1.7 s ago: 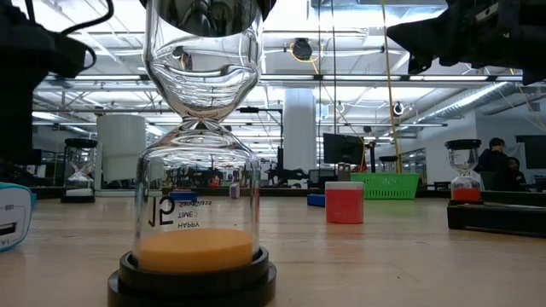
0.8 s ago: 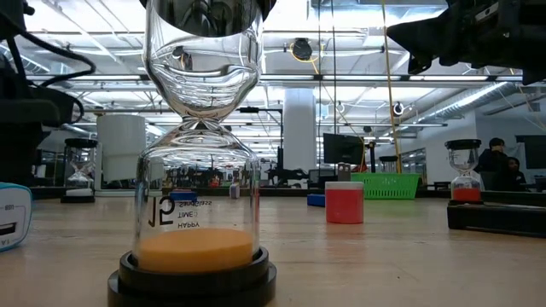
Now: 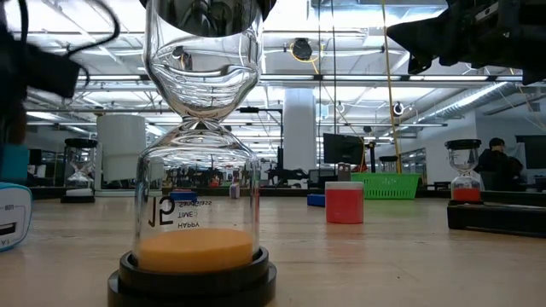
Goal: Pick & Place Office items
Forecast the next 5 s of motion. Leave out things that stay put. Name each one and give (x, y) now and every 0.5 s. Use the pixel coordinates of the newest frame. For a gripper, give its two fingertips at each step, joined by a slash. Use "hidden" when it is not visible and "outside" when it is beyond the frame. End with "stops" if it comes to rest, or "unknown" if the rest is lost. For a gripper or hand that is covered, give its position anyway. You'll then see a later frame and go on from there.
robot's left gripper: outside outside outside outside outside outside outside outside outside outside (145, 67)/(144, 67)
robot's right gripper: (389, 25)/(389, 25) (389, 25)/(389, 25) (389, 25)/(389, 25) (389, 26)/(389, 26) (389, 26)/(389, 26) (389, 26)/(389, 26) (389, 26)/(389, 26) (389, 26)/(389, 26) (389, 26)/(389, 26) (389, 26)/(389, 26) (379, 37)/(379, 37)

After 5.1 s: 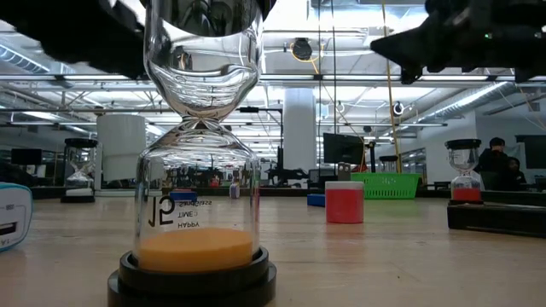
robot's left gripper: (169, 55)/(168, 55) (227, 90)/(227, 89) (211, 112)/(211, 111) (211, 111)/(211, 111) (209, 116)/(209, 116) (209, 117)/(209, 117) stops
robot's right gripper: (372, 42)/(372, 42) (347, 86)/(347, 86) (338, 90)/(338, 91) (446, 103)/(443, 105) (544, 149)/(544, 141) outside outside outside outside outside outside

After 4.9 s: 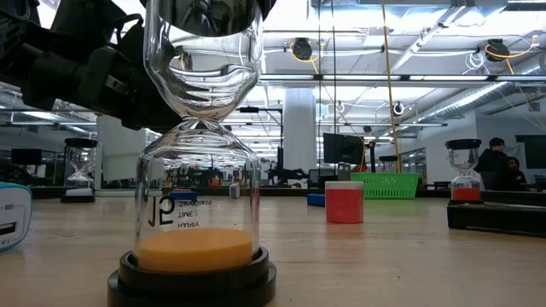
robot's left gripper: (208, 120)/(208, 120) (208, 121)/(208, 121) (222, 104)/(222, 104) (218, 116)/(217, 116) (224, 114)/(224, 113) (223, 114)/(223, 113) (233, 106)/(233, 106) (227, 120)/(227, 119) (226, 120)/(225, 119) (225, 123)/(224, 122) (224, 125)/(223, 124)
robot's right gripper: outside outside outside (381, 114)/(382, 114) (327, 57)/(327, 58) (349, 36)/(349, 37) (352, 59)/(352, 63) (423, 87)/(423, 87) (463, 118)/(469, 119) (459, 135)/(469, 134) (467, 167)/(476, 162)

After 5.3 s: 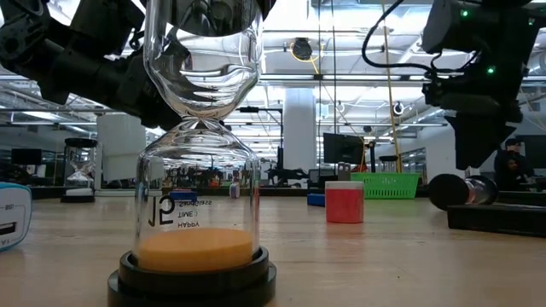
small hourglass with red sand: (463, 191) (453, 192) (446, 192) (439, 191) (432, 191) (436, 190) (412, 176) (380, 159) (366, 160) (356, 165) (350, 169)
robot's right gripper: (460, 167)/(474, 166) (467, 173)/(501, 177) (439, 185)/(470, 192) (405, 154)/(409, 154) (429, 197)/(409, 187) (419, 204)/(409, 197) (340, 142)/(344, 142) (358, 142)/(364, 143) (331, 148)/(338, 148) (331, 159)/(338, 159) (330, 159)/(339, 159)

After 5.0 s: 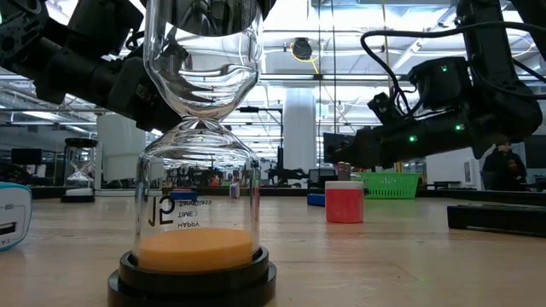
small hourglass with red sand: (350, 169) (327, 188) (321, 188) (320, 188) (317, 175) (313, 148) (301, 157) (289, 166) stops
robot's left gripper: (220, 129)/(220, 129) (220, 129)/(220, 129) (220, 129)/(220, 128) (220, 129)/(220, 129) (220, 129)/(220, 129) (219, 128)/(218, 127) (219, 127)/(219, 126) (219, 128)/(218, 128) (221, 130)/(221, 129) (250, 145)/(250, 144) (275, 167)/(276, 167)
robot's right gripper: (330, 159)/(339, 159) (339, 174)/(346, 174) (320, 162)/(339, 167) (298, 185)/(321, 187) (296, 183)/(311, 184) (295, 129)/(307, 133) (279, 137)/(290, 137) (271, 144)/(282, 143) (270, 148)/(281, 147) (267, 144)/(278, 142) (267, 143)/(278, 141)

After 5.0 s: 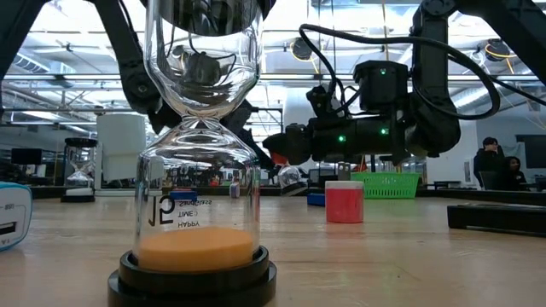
small hourglass with red sand: (286, 168) (292, 171) (295, 172) (297, 173) (297, 173) (297, 173) (297, 173) (299, 168) (313, 147) (346, 144) (354, 153)
robot's left gripper: (275, 167)/(276, 167) (276, 165)/(277, 165) (277, 157)/(277, 156) (236, 124)/(236, 124) (221, 121)/(221, 120) stops
robot's right gripper: (267, 143)/(278, 141) (266, 148)/(279, 146) (266, 149)/(280, 148) (268, 117)/(284, 121) (298, 109)/(307, 114) (289, 120)/(301, 125) (290, 145)/(300, 148) (282, 163)/(290, 163) (301, 126)/(311, 126) (336, 138)/(348, 137) (344, 148)/(356, 147)

